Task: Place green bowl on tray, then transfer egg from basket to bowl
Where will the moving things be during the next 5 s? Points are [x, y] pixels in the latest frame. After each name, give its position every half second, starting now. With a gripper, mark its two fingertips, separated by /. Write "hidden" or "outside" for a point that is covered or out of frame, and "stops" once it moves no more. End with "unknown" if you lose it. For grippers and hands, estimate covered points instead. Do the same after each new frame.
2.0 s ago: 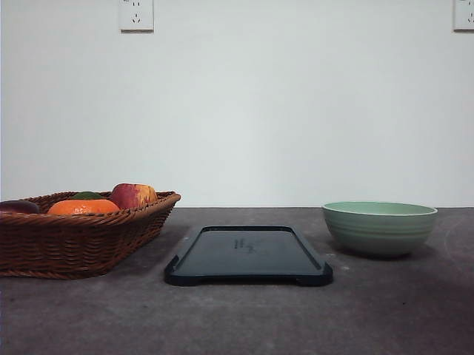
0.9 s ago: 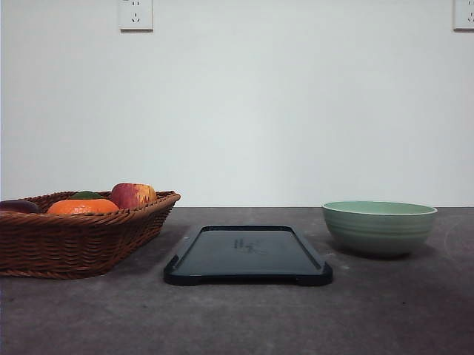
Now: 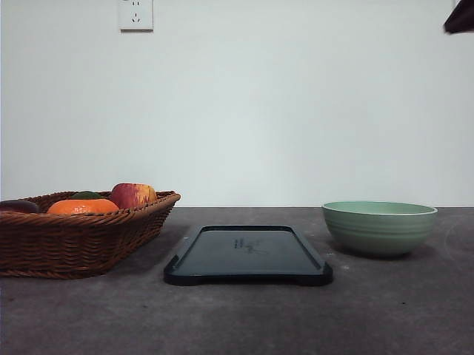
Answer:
green bowl: [379, 229] [379, 229] [379, 229] [379, 229] [379, 229] [363, 210] [286, 162] [248, 197] [245, 226] stops
robot's left gripper: outside [55, 76]/[55, 76] [50, 93]/[78, 79] [50, 93]/[78, 79] [50, 93]/[78, 79] [50, 94]/[78, 79] [49, 94]/[76, 80] [46, 97]/[74, 83] [46, 97]/[74, 83] [47, 96]/[75, 82] [53, 133]/[81, 121]
robot's right gripper: [446, 26]/[446, 26] [416, 106]/[417, 106] [406, 111]/[431, 124] [424, 132]/[450, 139] [414, 201]/[438, 203] [427, 219]/[427, 219] [332, 160]/[332, 160] [286, 196]/[286, 196] [276, 206]/[298, 211] [296, 136]/[318, 142] [385, 167]/[409, 176]

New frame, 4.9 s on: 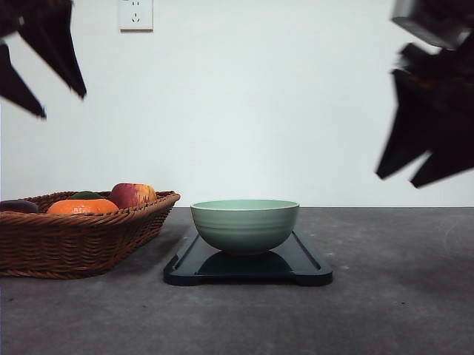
brown egg: hidden hidden hidden hidden [124, 126] [200, 121] [247, 183] hidden hidden hidden hidden
robot's left gripper: [54, 110]/[82, 96] [66, 186]/[99, 181] [83, 219]/[114, 215] [89, 231]/[106, 229] [93, 196]/[109, 193] [201, 124]/[216, 118] [251, 184]/[266, 183] [245, 228]/[261, 229] [242, 219]/[272, 220] [213, 102]/[241, 91] [100, 96]/[132, 80]
robot's right gripper: [372, 173]/[396, 181] [385, 107]/[408, 119] [385, 108]/[408, 119] [385, 108]/[408, 119] [385, 108]/[408, 119] [385, 108]/[408, 119] [382, 103]/[405, 115] [382, 103]/[405, 115] [382, 103]/[405, 115] [381, 101]/[404, 113] [377, 97]/[399, 108]

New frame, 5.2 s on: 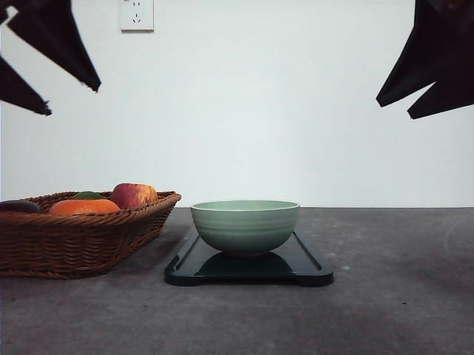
robot's left gripper: [62, 108]/[96, 91] [54, 116]/[86, 100] [67, 112]/[67, 112] [25, 96]/[25, 96] outside outside stops
robot's right gripper: [377, 103]/[400, 114] [379, 107]/[401, 116] [384, 102]/[385, 103] [382, 99]/[383, 99] [383, 99]/[383, 99] [382, 98]/[383, 99] [382, 98]/[383, 99] [424, 79]/[425, 79] outside outside outside

